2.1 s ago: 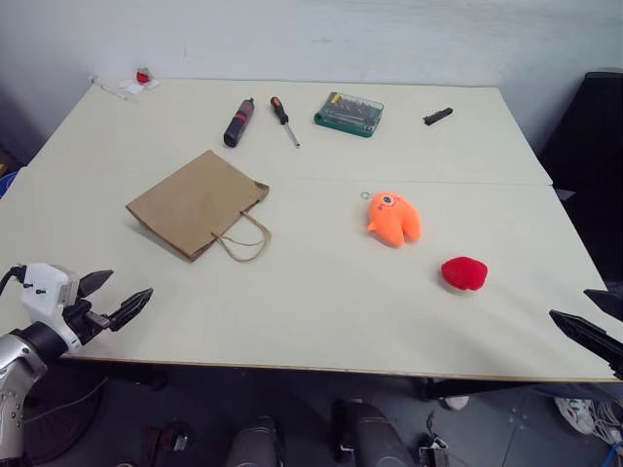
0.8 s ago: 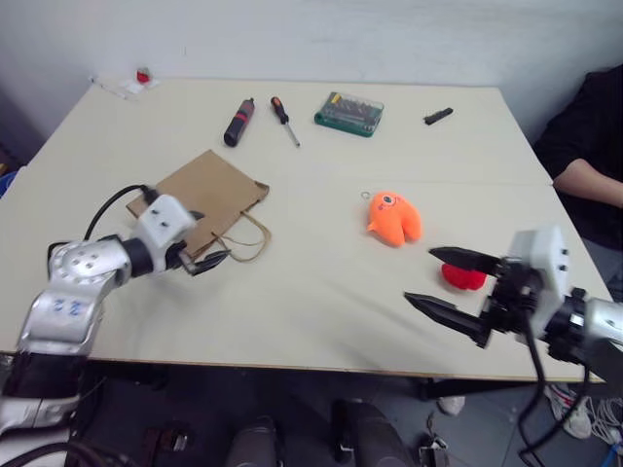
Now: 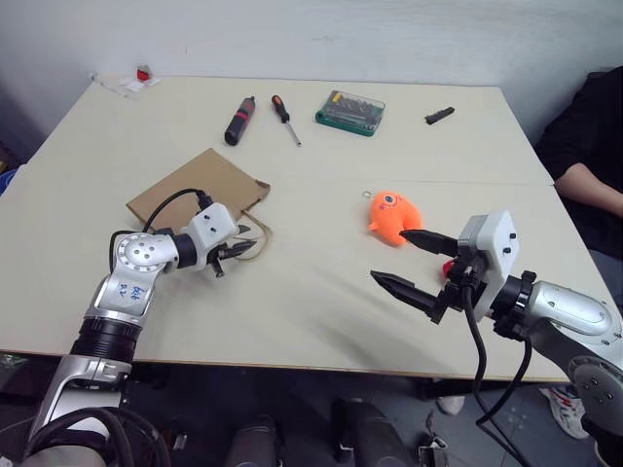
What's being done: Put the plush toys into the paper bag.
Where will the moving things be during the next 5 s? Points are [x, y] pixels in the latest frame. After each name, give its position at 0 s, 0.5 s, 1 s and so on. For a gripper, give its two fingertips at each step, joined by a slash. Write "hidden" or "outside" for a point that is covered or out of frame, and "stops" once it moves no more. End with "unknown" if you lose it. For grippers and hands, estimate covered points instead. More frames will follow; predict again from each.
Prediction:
brown paper bag: [199, 205] [224, 224] [249, 242] [247, 238] [245, 233] [241, 224] [241, 226] [241, 231] stops
orange plush toy: [394, 218] [394, 218] [394, 218] [392, 216] [389, 214] [389, 214] [389, 214] [388, 214] [385, 211] [360, 208] [278, 238]
left gripper: [251, 229]/[257, 242] [270, 207]/[274, 210] [303, 203]/[306, 207] [266, 179]/[269, 182] [224, 146]/[227, 150] [212, 122]/[214, 125] [237, 149]/[239, 153] [244, 160]/[246, 163] [248, 163]/[250, 166] [251, 162]/[253, 165] [264, 160]/[267, 163]
right gripper: [370, 271]/[399, 233] [372, 267]/[391, 239] [314, 243]/[318, 239] [286, 256]/[289, 252] [270, 266]/[273, 262] [284, 260]/[287, 256] [343, 231]/[349, 225] [385, 219]/[397, 209] [370, 214]/[382, 205] [362, 212]/[367, 205] [277, 239]/[283, 229]

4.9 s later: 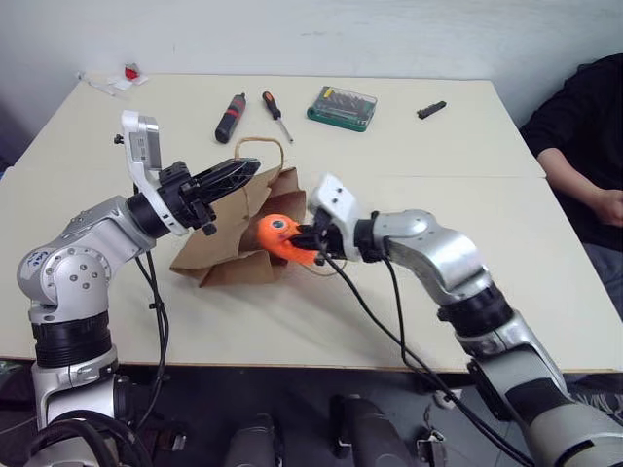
brown paper bag: [243, 233] [250, 230] [264, 221] [244, 226] [261, 226] [251, 228] [252, 231] [251, 228] [255, 229] [261, 231] [279, 218]
orange plush toy: [286, 238] [270, 238] [278, 235] [255, 229] [285, 233] [276, 238] [280, 233] [275, 233] [280, 232] [286, 231] [297, 215]
red plush toy: hidden [459, 269] hidden [459, 267] [451, 251] [389, 211] [269, 215] [263, 211] [264, 211] [267, 212] [281, 202]
left gripper: [259, 161]/[261, 163] [265, 148]/[268, 151] [244, 127]/[246, 130] [243, 134]/[245, 137] [251, 133]/[253, 137] [255, 134]/[257, 138] [271, 138]/[273, 141] [256, 144]/[258, 147] [260, 128]/[263, 132] [265, 133]/[267, 137] [273, 119]/[276, 123]
right gripper: [289, 239]/[295, 230] [265, 231]/[278, 216] [325, 226]/[349, 206] [470, 265]/[481, 262] [445, 255]/[454, 251] [390, 216]/[397, 212] [271, 211]/[279, 203] [276, 198]/[297, 177] [343, 272]/[346, 270] [340, 233]/[344, 231] [365, 194]/[369, 191]

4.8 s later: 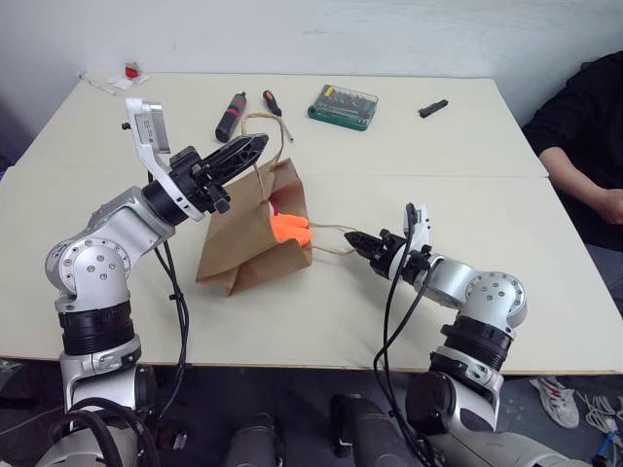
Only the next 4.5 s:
brown paper bag: [256, 231] [312, 199] [336, 206] [338, 207] [342, 206] [337, 200] [359, 213] [382, 243] [384, 257] [384, 256]
orange plush toy: [281, 231] [320, 192] [330, 202] [333, 208] [337, 210] [330, 199] hidden hidden [363, 252] [367, 253]
red plush toy: [264, 212] [306, 186] [347, 191] [351, 194] [357, 195] [347, 191] hidden hidden hidden hidden
left gripper: [267, 134]/[269, 138] [283, 97]/[286, 101] [314, 122]/[316, 125] [297, 172]/[311, 188] [293, 211]/[318, 238] [310, 206]/[335, 222] [329, 215]/[340, 222] [347, 235]/[354, 241] [313, 233]/[314, 256] [260, 221]/[257, 260]
right gripper: [344, 235]/[347, 233] [398, 132]/[402, 128] [384, 162]/[387, 158] [384, 217]/[395, 204] [348, 250]/[352, 243] [326, 235]/[330, 231] [376, 274]/[383, 262] [464, 306]/[489, 278] [507, 319]/[536, 277] [509, 314]/[531, 270]

